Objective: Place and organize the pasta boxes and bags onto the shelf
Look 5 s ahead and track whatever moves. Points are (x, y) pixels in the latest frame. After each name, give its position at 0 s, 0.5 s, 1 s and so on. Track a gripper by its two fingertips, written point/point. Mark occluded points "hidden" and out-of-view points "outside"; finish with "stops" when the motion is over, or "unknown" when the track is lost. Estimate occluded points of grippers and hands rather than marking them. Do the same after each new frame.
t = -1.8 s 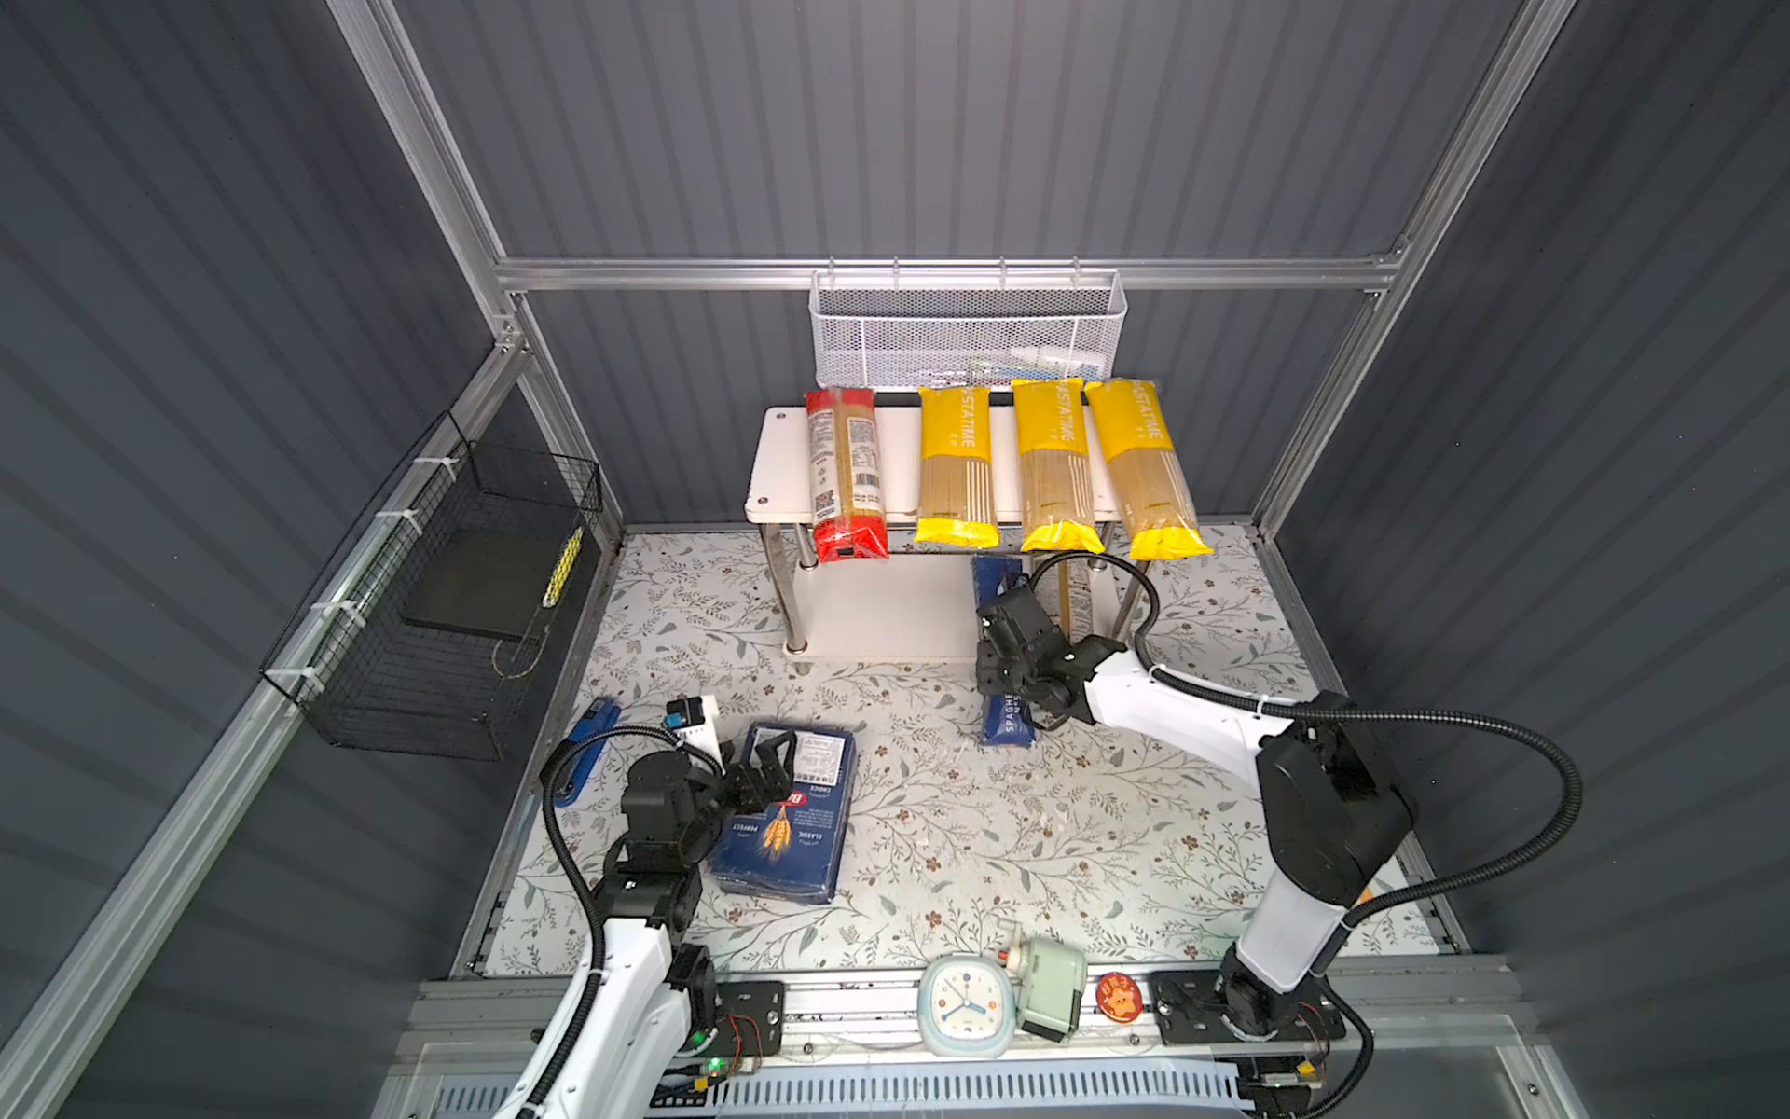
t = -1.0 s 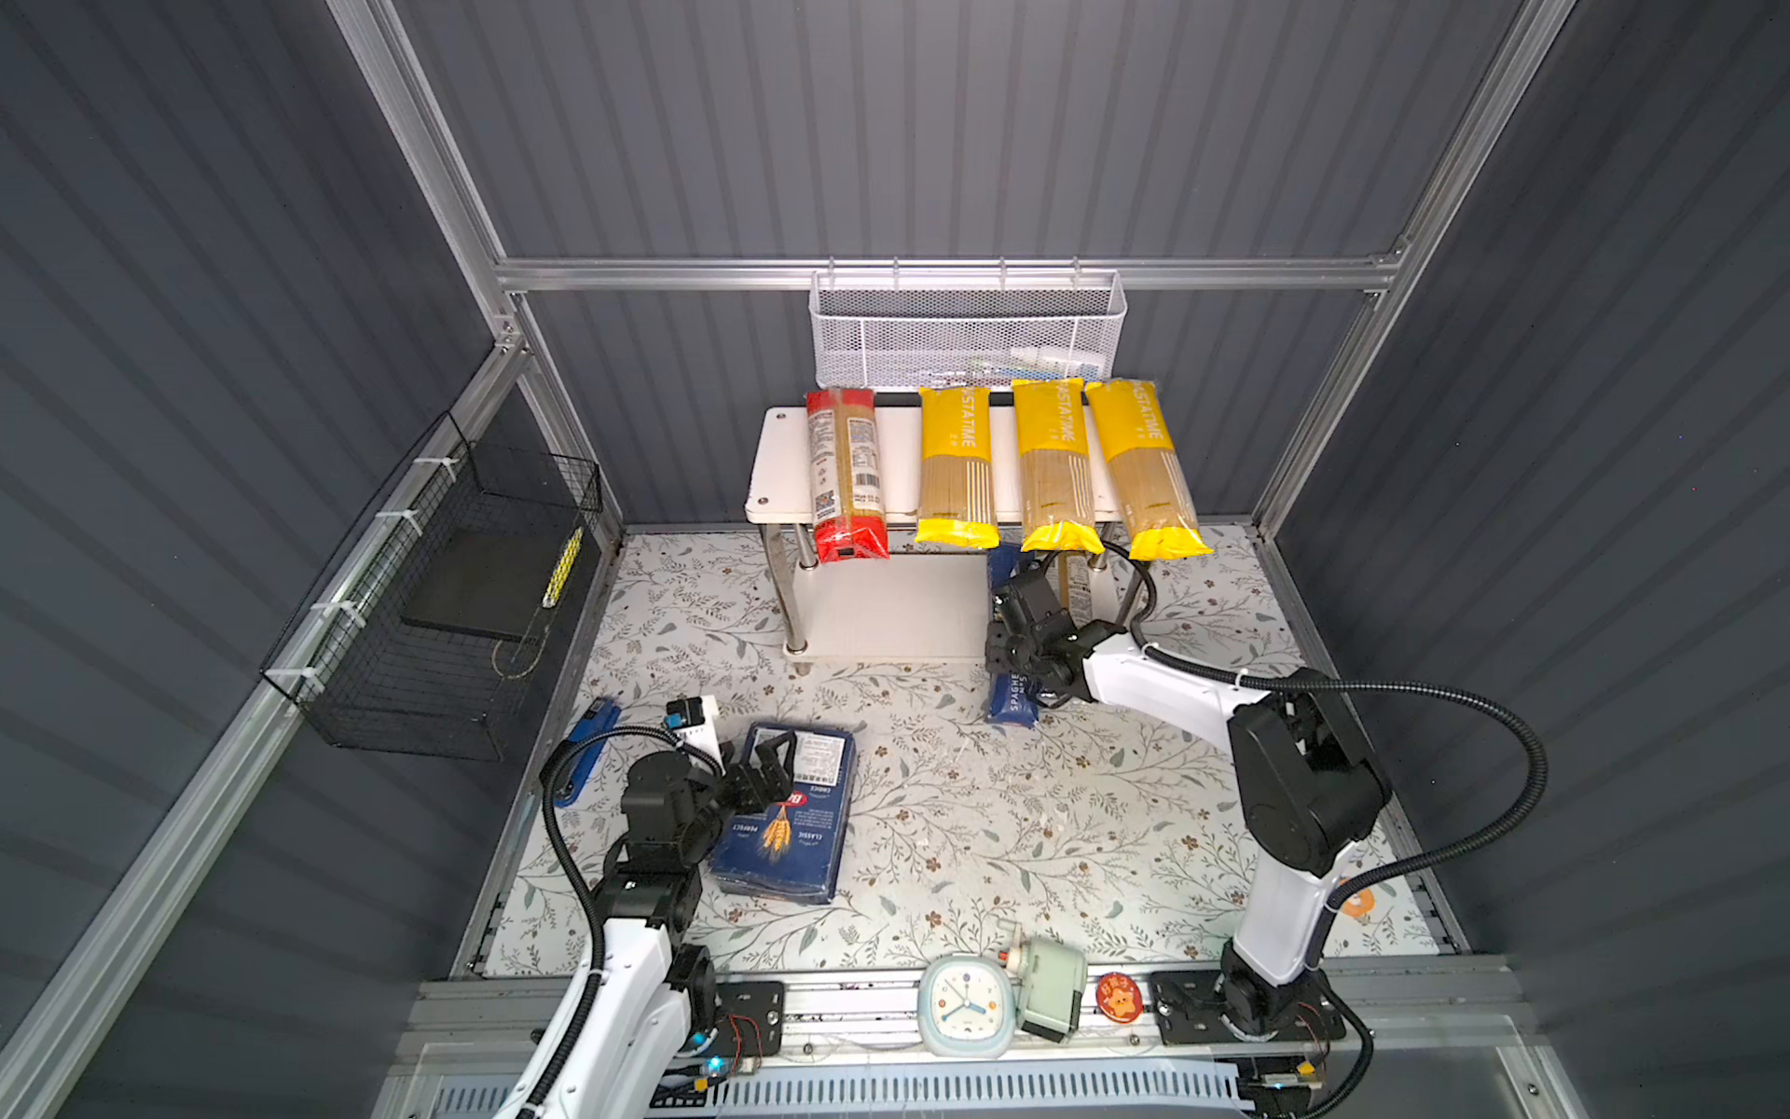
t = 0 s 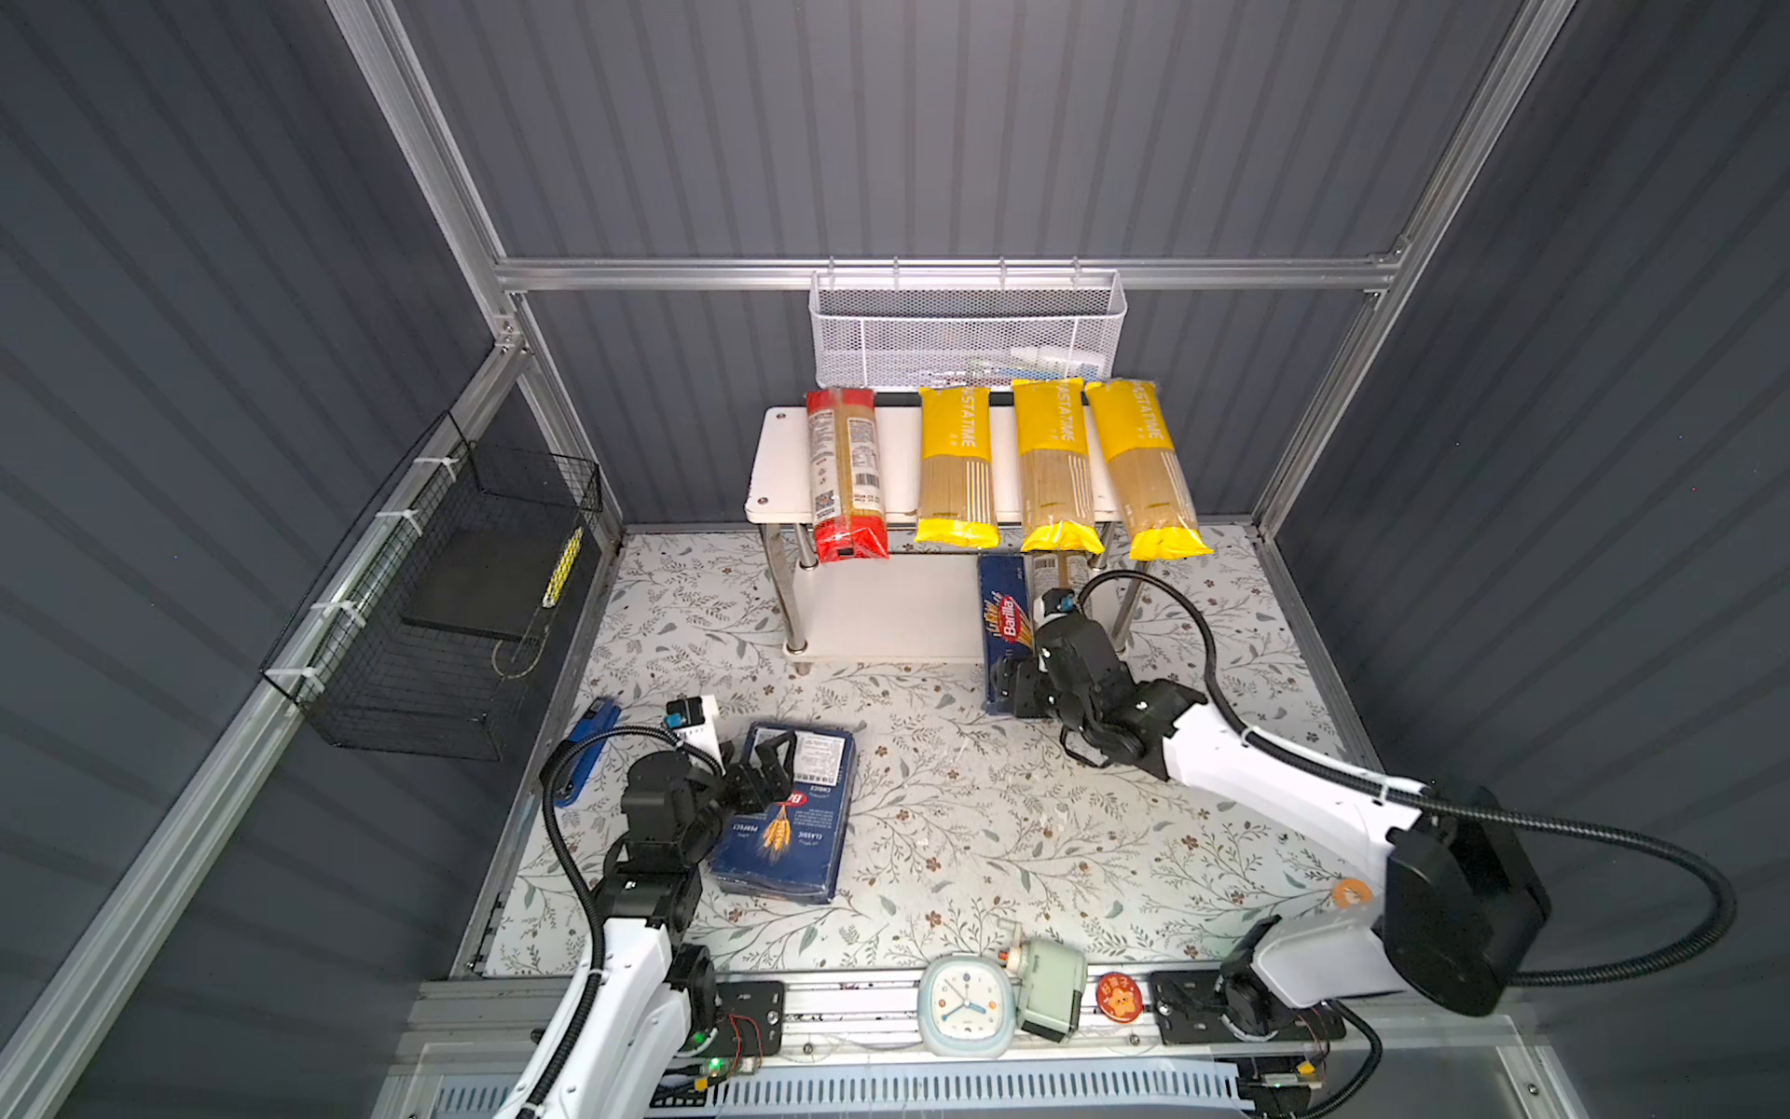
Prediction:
wide blue pasta box: (786, 811) (786, 811) (786, 811) (786, 811) (786, 811) (786, 811) (786, 811) (800, 814) (824, 815) (845, 817) (847, 814)
robot's left gripper: (734, 740)/(792, 735) (734, 740)/(792, 735) (734, 741)/(792, 735) (734, 740)/(792, 734) (730, 746)/(788, 736) (722, 749)/(780, 726) (736, 765)/(790, 740) (763, 749)/(811, 728) (815, 721)/(859, 711) (828, 705)/(882, 702) (781, 785)/(840, 768)
robot's right gripper: (993, 672)/(1045, 672) (977, 723)/(1027, 721) (964, 730)/(1014, 727) (953, 714)/(1003, 710) (950, 715)/(1000, 709) (899, 775)/(947, 762) (835, 822)/(879, 803) (833, 820)/(879, 804) (862, 814)/(910, 800) (922, 806)/(976, 794) (913, 780)/(963, 762)

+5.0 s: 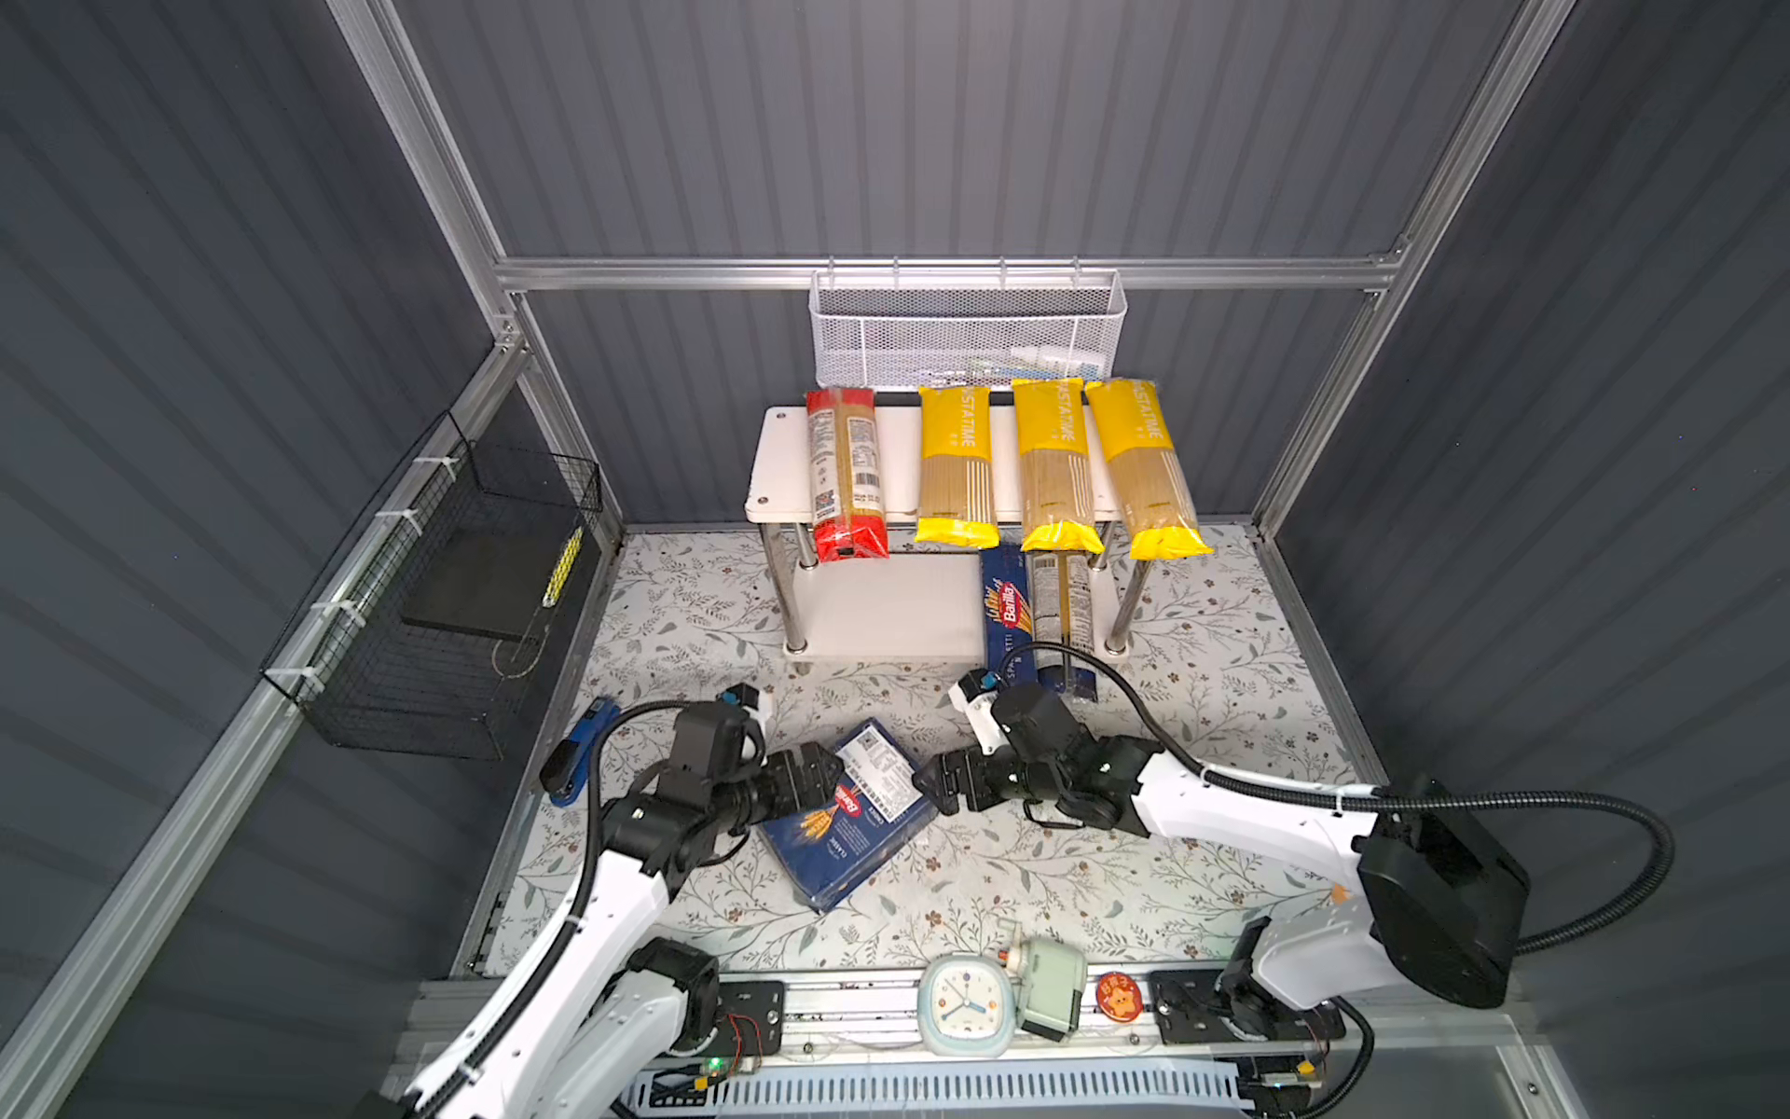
wide blue pasta box: (847, 814) (847, 814) (847, 814) (847, 814) (847, 814) (847, 813) (847, 808) (850, 806) (856, 783) (857, 760) (860, 742)
robot's left gripper: (783, 779)/(841, 763) (771, 816)/(828, 788) (776, 851)/(829, 817) (780, 858)/(829, 823) (780, 853)/(831, 820) (789, 843)/(838, 816) (790, 834)/(842, 813) (791, 824)/(843, 807) (792, 786)/(846, 778) (791, 770)/(846, 761) (796, 739)/(850, 734)
robot's right gripper: (915, 782)/(966, 765) (897, 782)/(944, 762) (884, 789)/(928, 773) (875, 789)/(917, 774) (875, 798)/(918, 783) (871, 794)/(911, 782) (870, 786)/(909, 776) (869, 776)/(907, 767) (877, 780)/(917, 770) (872, 752)/(914, 737) (881, 743)/(923, 728)

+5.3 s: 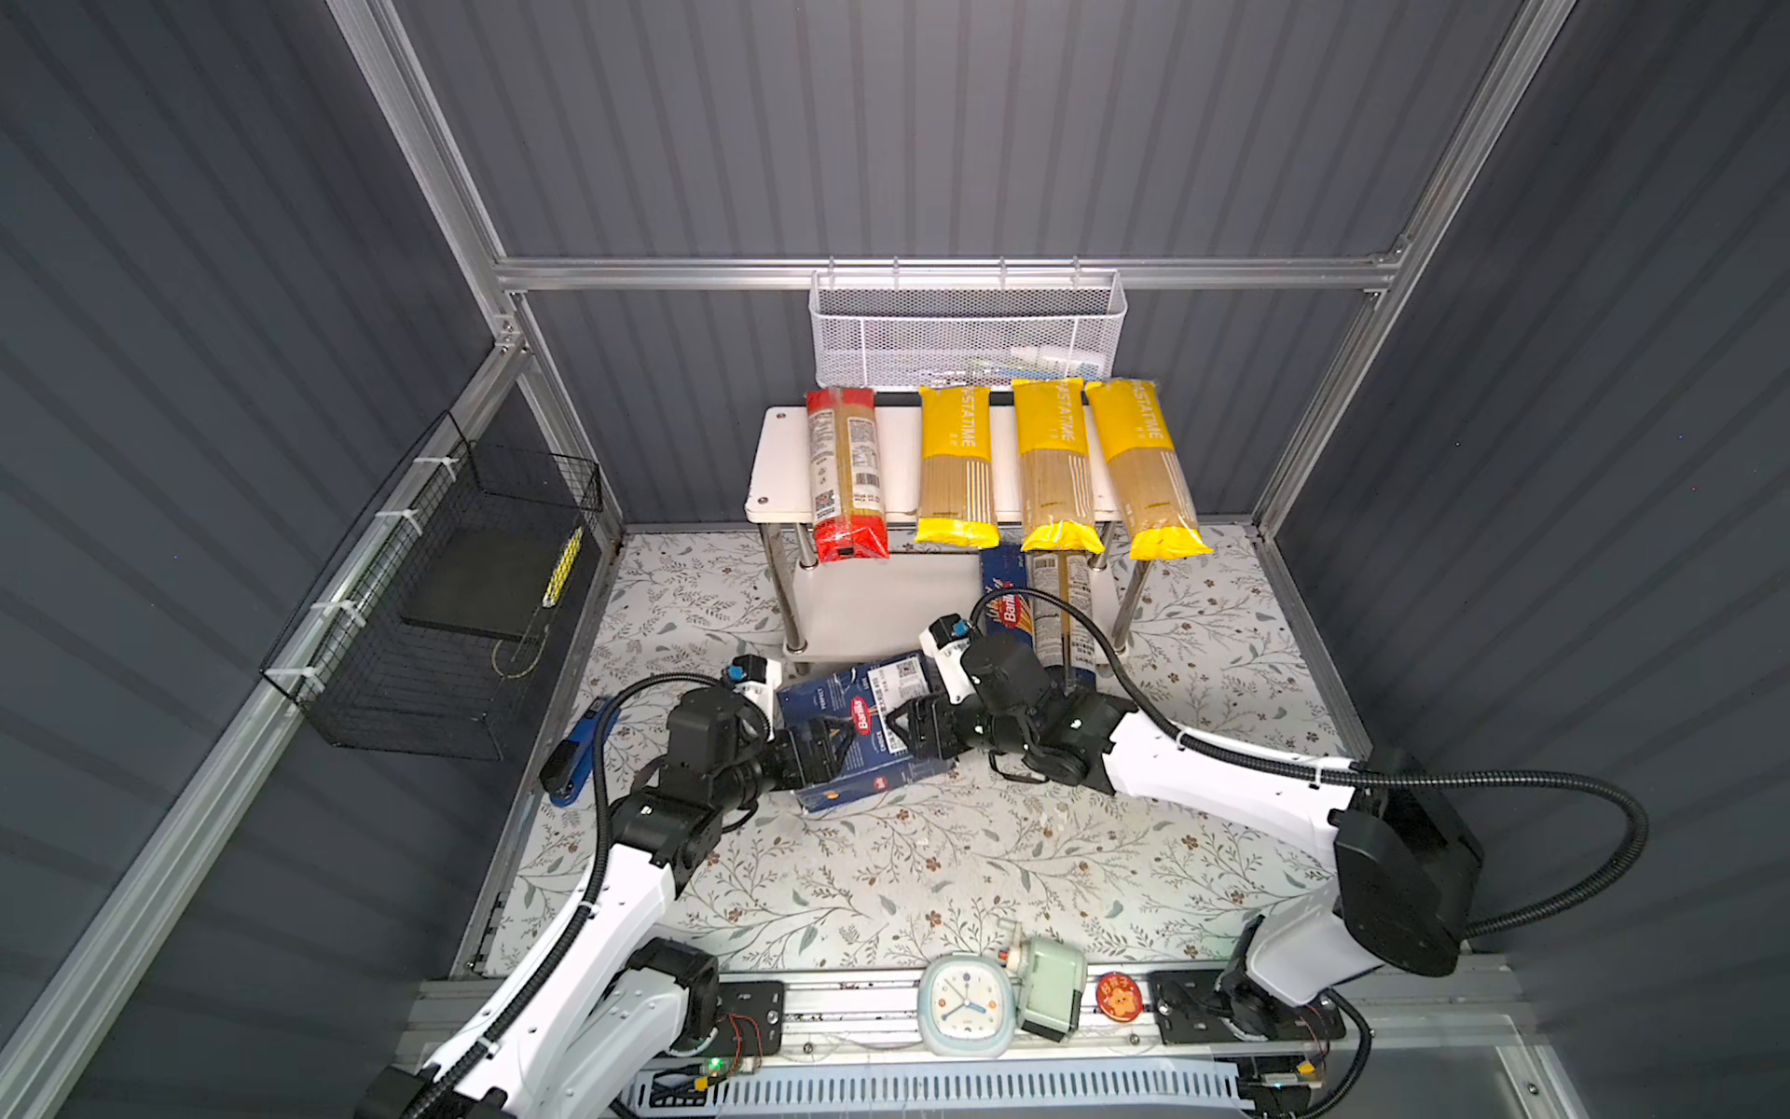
wide blue pasta box: (862, 730) (867, 709) (874, 693) (881, 676) (887, 662) (891, 650) (893, 633) stops
robot's left gripper: (800, 733)/(854, 729) (806, 713)/(860, 710) (812, 688)/(867, 687) (817, 661)/(871, 661) (824, 639)/(878, 640) (832, 618)/(885, 617) (830, 608)/(884, 602) (829, 600)/(885, 594) (807, 604)/(868, 598) (782, 637)/(846, 631) (721, 722)/(787, 702)
robot's right gripper: (885, 723)/(926, 709) (887, 697)/(929, 684) (893, 683)/(935, 673) (900, 688)/(943, 679) (906, 667)/(949, 661) (910, 649)/(952, 648) (910, 608)/(949, 612) (913, 608)/(956, 613) (924, 613)/(971, 616) (891, 700)/(935, 684) (835, 708)/(875, 691)

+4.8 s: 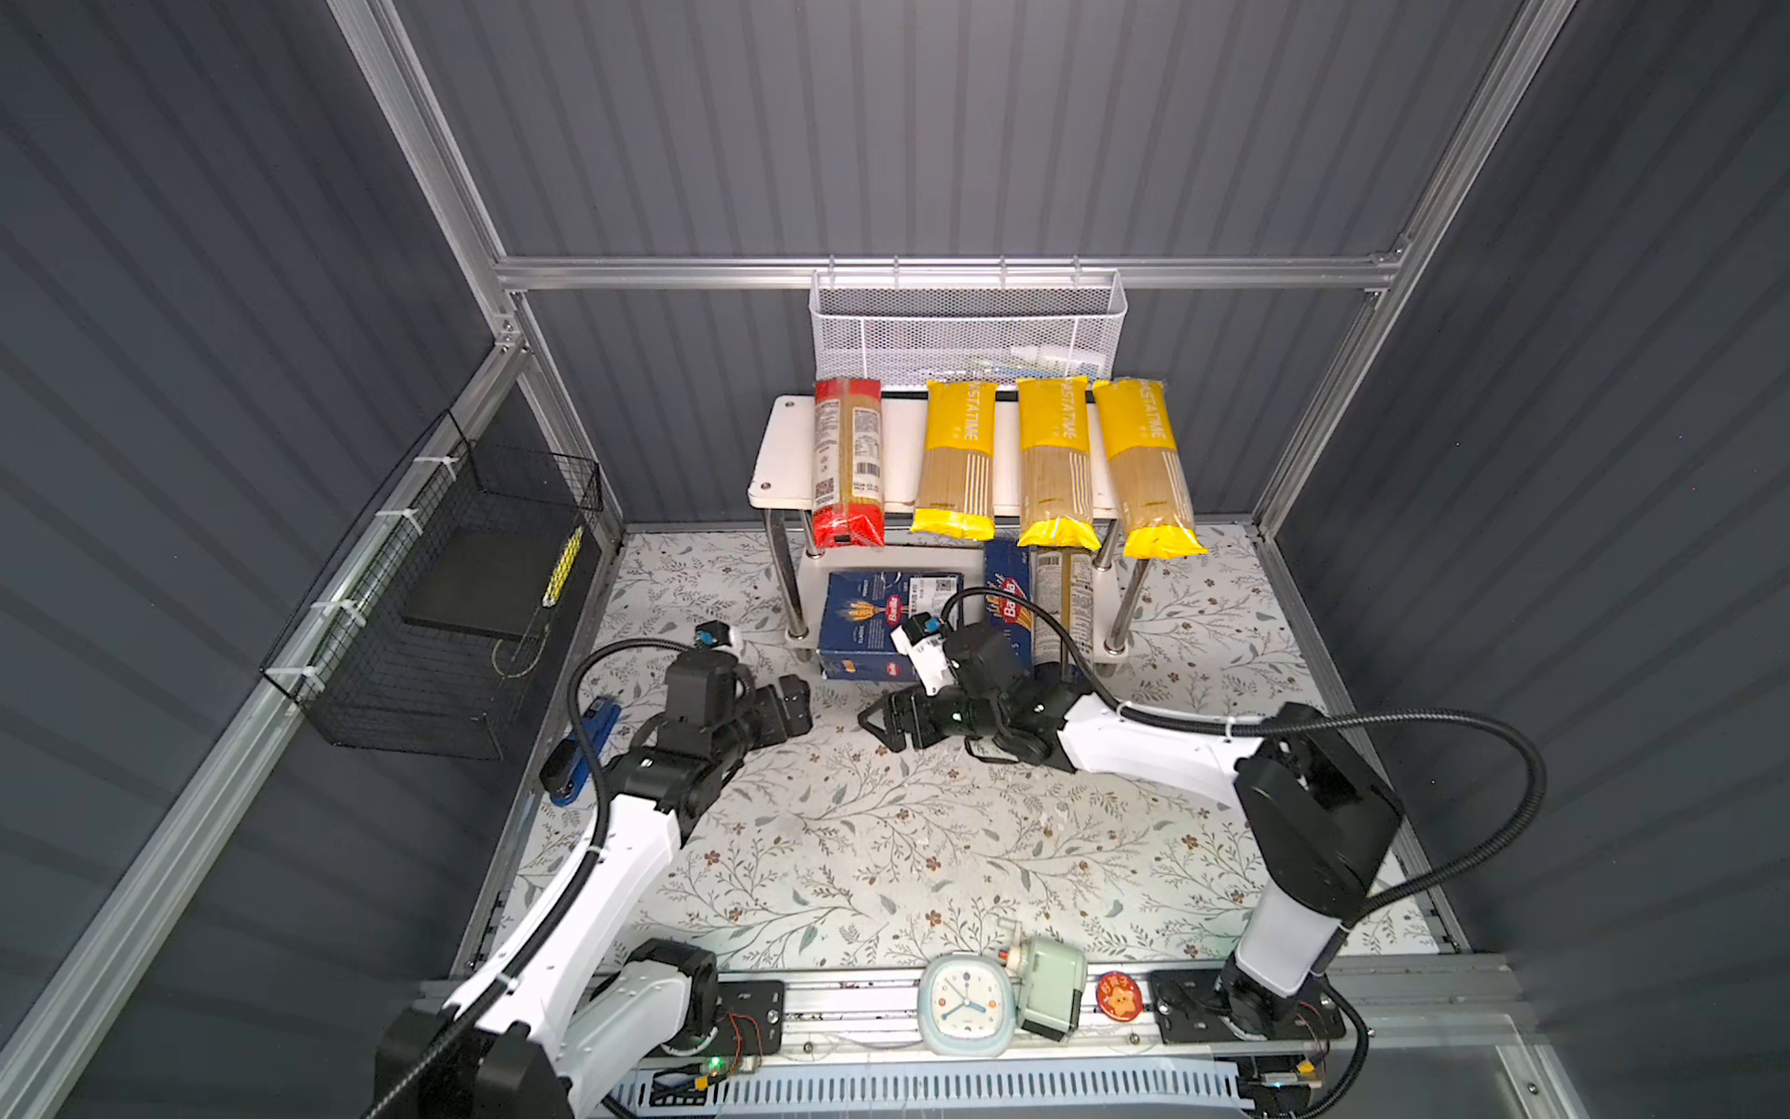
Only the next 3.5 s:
robot's left gripper: (742, 701)/(806, 686) (720, 737)/(785, 718) (721, 742)/(786, 723) (710, 738)/(778, 720) (674, 700)/(746, 682) (651, 712)/(718, 696) (690, 688)/(752, 682) (696, 680)/(759, 678)
robot's right gripper: (859, 722)/(900, 705) (824, 685)/(865, 670) (832, 658)/(873, 645) (840, 684)/(885, 665) (1009, 700)/(1076, 687) (1180, 680)/(1254, 701) (1185, 662)/(1254, 679) (1180, 662)/(1249, 677)

